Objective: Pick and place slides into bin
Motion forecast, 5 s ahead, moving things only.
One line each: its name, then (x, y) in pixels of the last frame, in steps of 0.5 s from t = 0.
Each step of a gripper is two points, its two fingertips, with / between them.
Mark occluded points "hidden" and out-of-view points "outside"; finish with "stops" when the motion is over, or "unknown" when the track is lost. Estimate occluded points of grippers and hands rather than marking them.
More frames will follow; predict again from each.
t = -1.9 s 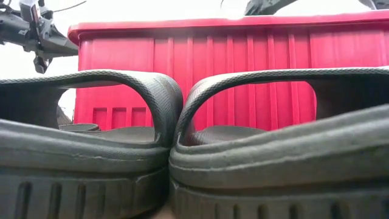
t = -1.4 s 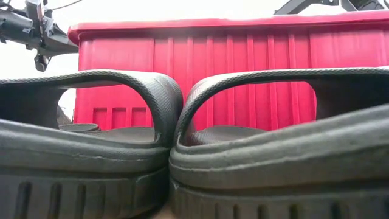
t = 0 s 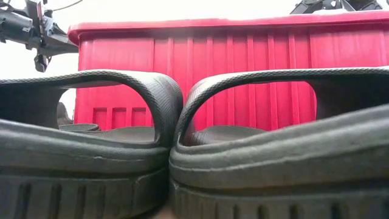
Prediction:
robot's left gripper: (86, 48)/(86, 46) (86, 44)/(86, 42) (87, 42)/(86, 40) (87, 43)/(87, 41) (87, 43)/(87, 40) (86, 42)/(86, 40) (88, 33)/(87, 30) outside outside (97, 7)/(96, 4) outside
robot's right gripper: (263, 115)/(260, 121) (262, 113)/(257, 121) (239, 94)/(235, 98) (226, 109)/(226, 109) (237, 121)/(237, 121) (252, 121)/(252, 121) (225, 47)/(225, 48) outside outside outside outside

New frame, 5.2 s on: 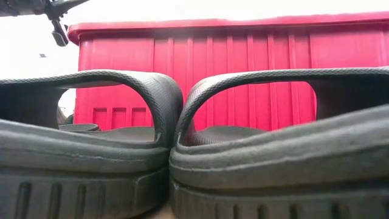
black slide sandal: hidden hidden hidden hidden (359, 79) (359, 73) hidden (246, 4) (250, 12) hidden hidden
robot's left gripper: outside outside (84, 2)/outside (85, 2)/outside (85, 3)/outside (85, 3)/outside (83, 8)/(81, 5) (82, 14)/(80, 10) (95, 19)/(94, 16) stops
robot's right gripper: outside outside outside outside outside outside outside outside (261, 5)/(261, 6) (223, 34)/(223, 34) (209, 71)/(209, 71)

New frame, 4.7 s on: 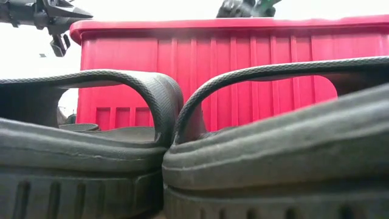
robot's left gripper: (94, 18)/(94, 15) (95, 19)/(94, 16) (96, 21)/(96, 19) (97, 22)/(96, 19) (97, 22)/(96, 19) (97, 22)/(96, 19) (95, 18)/(95, 16) (91, 14)/(89, 11) outside outside outside
robot's right gripper: (216, 57)/(216, 57) (210, 82)/(209, 82) (210, 102)/(210, 102) (212, 111)/(212, 112) (213, 115)/(212, 116) (213, 108)/(210, 111) (195, 22)/(194, 23) outside outside outside outside

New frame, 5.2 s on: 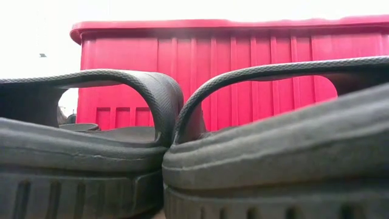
robot's left gripper: outside outside (253, 11)/outside (245, 107)/(239, 42) (261, 126)/(260, 71) outside outside outside (161, 15)/(161, 15) (147, 65)/(147, 65) (156, 91)/(156, 91)

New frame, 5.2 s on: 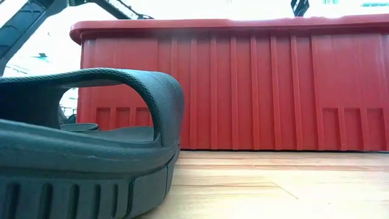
robot's left gripper: (158, 100)/(158, 100) (162, 107)/(162, 107) (163, 121)/(163, 121) (161, 128)/(158, 123) (163, 110)/(157, 103) (163, 69)/(161, 65) (190, 16)/(190, 16) outside outside outside (149, 20)/outside

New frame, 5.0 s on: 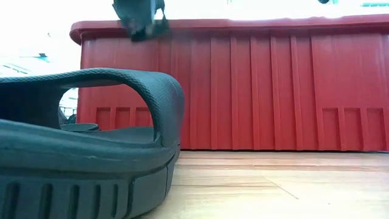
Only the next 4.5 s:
black slide sandal: (87, 145) (87, 145) (87, 145) (95, 140) (97, 137) (97, 137) (99, 137) (101, 127) hidden hidden
robot's left gripper: (149, 20)/outside (131, 55)/outside (91, 131)/(61, 83) outside outside (110, 53)/outside (84, 109)/(49, 42) (85, 42)/(82, 37) outside outside

